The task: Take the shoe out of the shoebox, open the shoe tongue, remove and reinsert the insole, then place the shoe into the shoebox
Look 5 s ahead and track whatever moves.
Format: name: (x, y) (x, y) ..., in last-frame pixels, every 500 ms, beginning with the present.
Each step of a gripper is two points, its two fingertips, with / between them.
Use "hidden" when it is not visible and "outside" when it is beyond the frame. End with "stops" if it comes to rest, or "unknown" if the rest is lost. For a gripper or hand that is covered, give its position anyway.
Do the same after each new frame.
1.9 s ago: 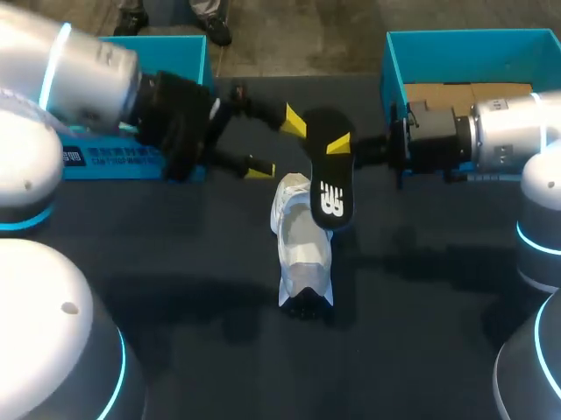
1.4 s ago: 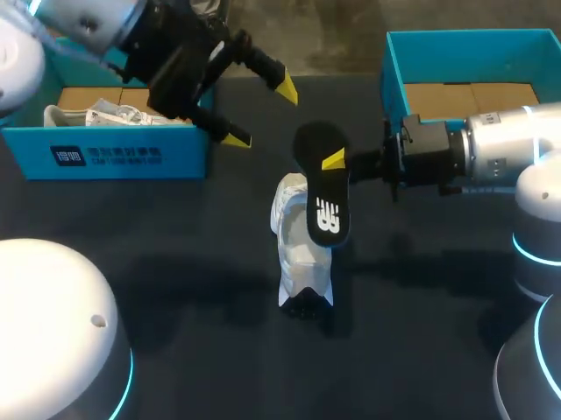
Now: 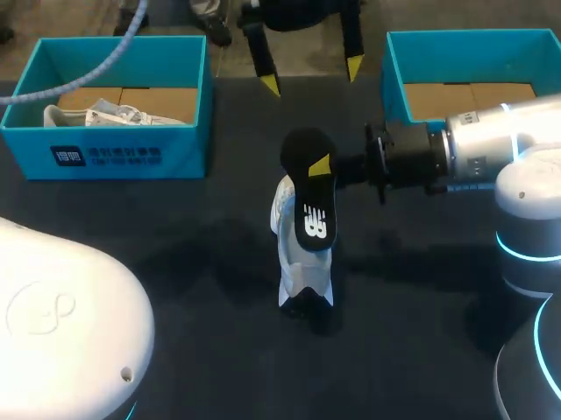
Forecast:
black insole with white logo: (311, 187) (313, 186) (314, 186) (324, 179) (336, 176) (346, 175) (347, 167) (347, 160) (343, 159) (331, 171) (325, 174)
robot's left gripper: (346, 78)/(282, 91) (356, 78)/(291, 85) (365, 71)/(301, 84) (350, 67)/(290, 91) (338, 69)/(287, 104) (325, 82)/(285, 122) (317, 102)/(292, 146) (309, 114)/(294, 158) (302, 119)/(291, 163) (304, 122)/(300, 164) (317, 122)/(313, 164)
robot's right gripper: (309, 174)/(310, 176) (310, 176)/(311, 178) (312, 172)/(312, 174) (323, 165)/(323, 167) (336, 160)/(337, 162) (345, 160)/(346, 162) (346, 151)/(347, 153) (347, 144)/(347, 147) (342, 140)/(343, 142) (328, 156)/(328, 158) (317, 160)/(317, 162)

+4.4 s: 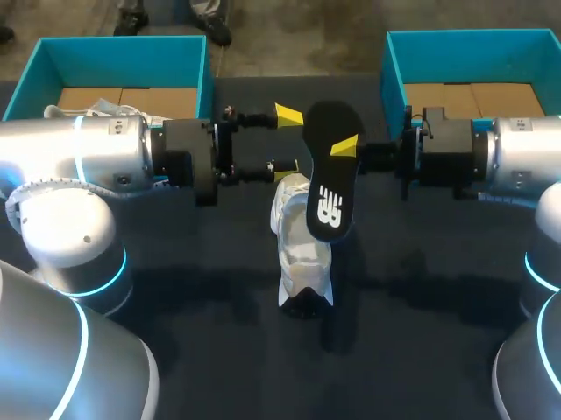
black insole with white logo: (332, 170) (327, 174) (321, 177) (316, 182) (303, 187) (292, 190) (287, 192) (281, 192) (265, 189) (258, 187) (256, 203)
robot's left gripper: (301, 122)/(297, 164) (316, 121)/(312, 164) (319, 137)/(317, 157) (320, 152)/(320, 155) (314, 158)/(314, 161) (297, 165)/(297, 168) (295, 166)/(295, 169) (296, 171)/(296, 174) (284, 170)/(284, 174) (281, 173)/(281, 177) (280, 186)/(280, 190)
robot's right gripper: (332, 152)/(332, 154) (319, 159)/(319, 162) (316, 161)/(316, 163) (314, 163)/(314, 165) (324, 151)/(327, 173) (340, 148)/(351, 174) (343, 148)/(357, 166) (340, 163)/(357, 163) (350, 180)/(362, 162) (354, 183)/(366, 165) (361, 210)/(372, 179)

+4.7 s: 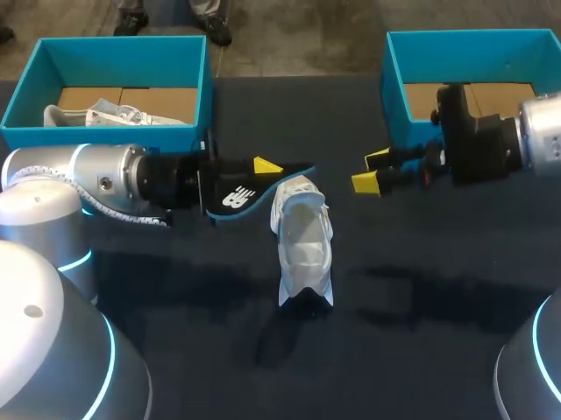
black insole with white logo: (258, 186) (254, 213) (251, 231) (261, 241) (263, 242) (266, 242) (272, 243) (280, 246) (288, 244) (293, 245) (298, 247)
robot's left gripper: (281, 173)/(281, 177) (279, 199)/(279, 202) (278, 221)/(278, 224) (285, 235)/(285, 238) (283, 236)/(283, 240) (284, 236)/(285, 239) (287, 239)/(287, 242) (293, 243)/(293, 246) (299, 242)/(299, 245) (302, 241)/(302, 244) (304, 241)/(304, 243)
robot's right gripper: (354, 184)/(366, 165) (363, 232)/(373, 196) (359, 260)/(369, 220) (360, 266)/(369, 224) (357, 259)/(352, 214) (343, 247)/(341, 205) (342, 253)/(341, 212) stops

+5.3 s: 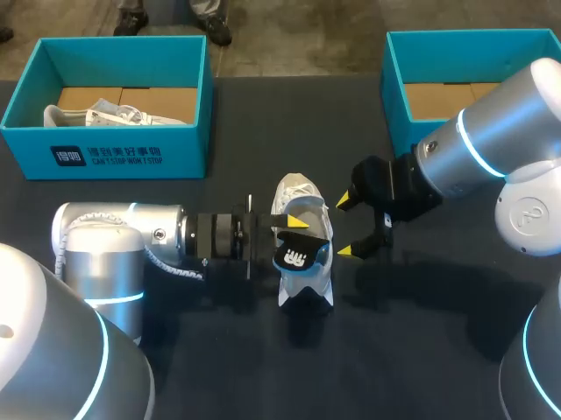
black insole with white logo: (300, 249) (299, 247) (300, 245) (301, 243) (302, 239) (302, 234) (306, 231) stops
robot's left gripper: (308, 230)/(307, 246) (304, 243)/(304, 247) (306, 238)/(306, 241) (310, 234)/(310, 241) (310, 233)/(309, 245) (309, 244)/(308, 247) (316, 228)/(315, 243) (308, 239)/(308, 245) (310, 242)/(310, 245) (314, 229)/(313, 244) (306, 249)/(306, 252)

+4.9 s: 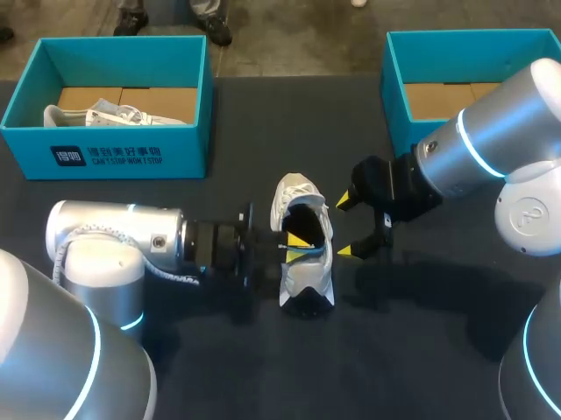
robot's left gripper: (307, 247)/(307, 250) (308, 243)/(308, 246) (310, 226)/(309, 246) (302, 247)/(301, 250) (310, 245)/(310, 247) (306, 216)/(302, 253) (304, 223)/(301, 246) (288, 238)/(288, 238) (284, 244)/(284, 245) (284, 242)/(284, 242) (283, 236)/(282, 236)
robot's right gripper: (342, 253)/(341, 211) (342, 253)/(341, 211) (342, 253)/(341, 211) (342, 253)/(341, 211) (342, 253)/(341, 211) (342, 253)/(341, 211) (342, 253)/(341, 211) (342, 253)/(341, 211) (353, 250)/(353, 209) (377, 226)/(379, 185) (398, 210)/(402, 169)

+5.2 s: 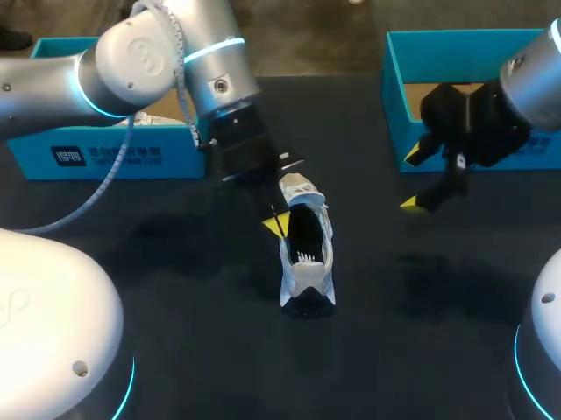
robot's left gripper: (283, 236)/(282, 236) (284, 235)/(284, 235) (273, 227)/(272, 227) (288, 229)/(287, 229) (299, 246)/(298, 246) (304, 267)/(303, 267) (309, 271)/(308, 271) (310, 268)/(310, 268) (310, 276)/(310, 276) (305, 256)/(304, 256) (304, 250)/(303, 251)
robot's right gripper: (406, 208)/(410, 166) (426, 195)/(431, 152) (429, 196)/(435, 152) stops

